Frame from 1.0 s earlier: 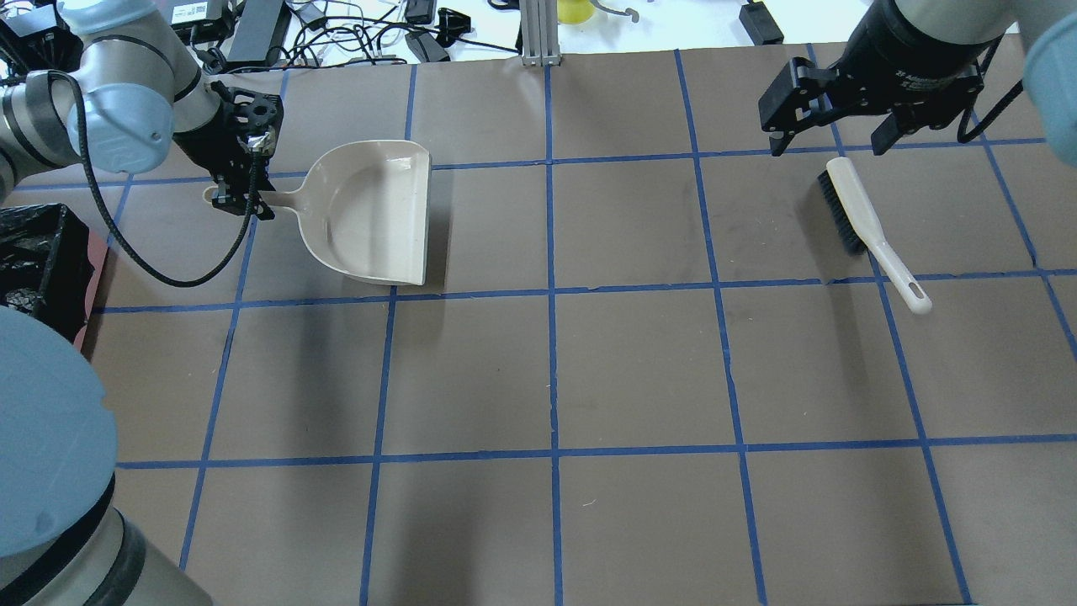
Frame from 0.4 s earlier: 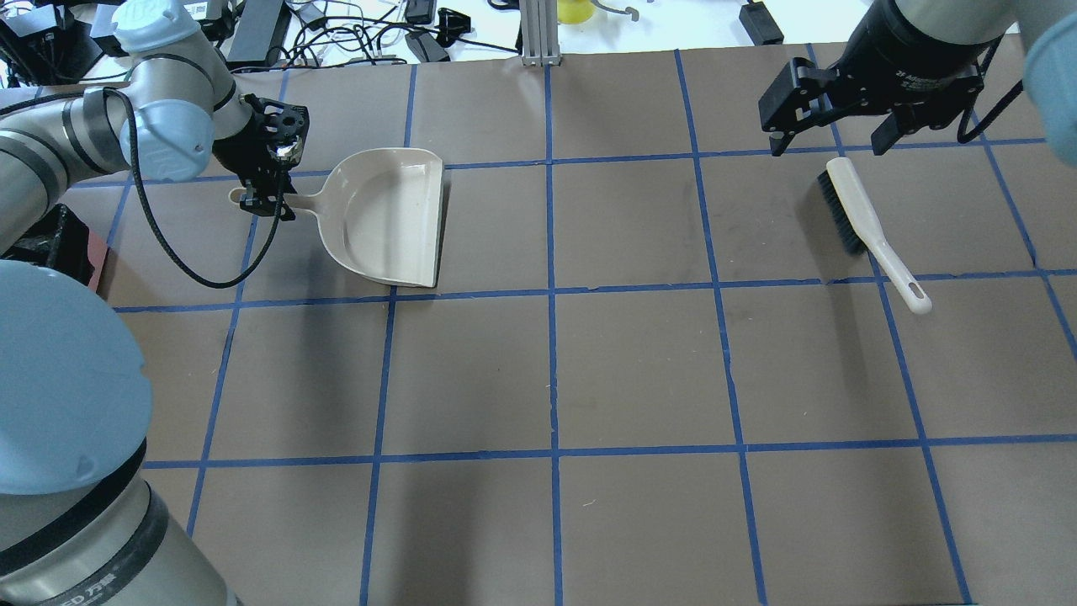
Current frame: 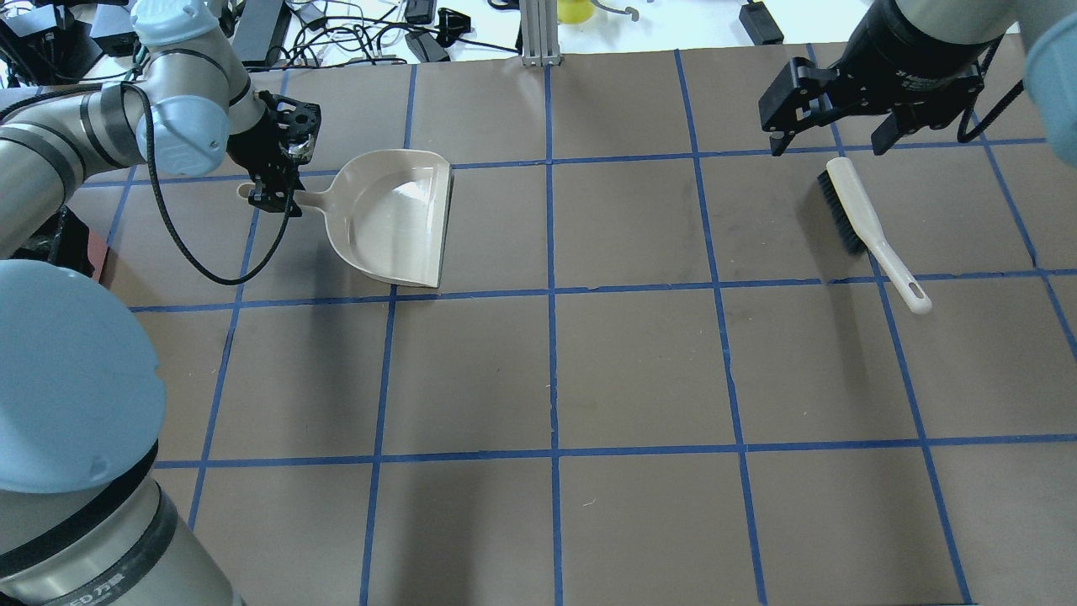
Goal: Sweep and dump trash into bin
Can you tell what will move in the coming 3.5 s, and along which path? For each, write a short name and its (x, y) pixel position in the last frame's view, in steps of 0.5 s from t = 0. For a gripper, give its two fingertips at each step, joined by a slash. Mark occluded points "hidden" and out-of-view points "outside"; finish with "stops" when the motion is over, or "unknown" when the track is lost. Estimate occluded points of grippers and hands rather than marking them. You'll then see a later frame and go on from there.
robot's left gripper: (303, 200)/(299, 216) (299, 169)/(292, 215) (331, 141)/(344, 188) (334, 135)/(374, 178) (279, 151)/(342, 186) (246, 169)/(328, 192) (241, 176)/(327, 193) (239, 183)/(325, 200)

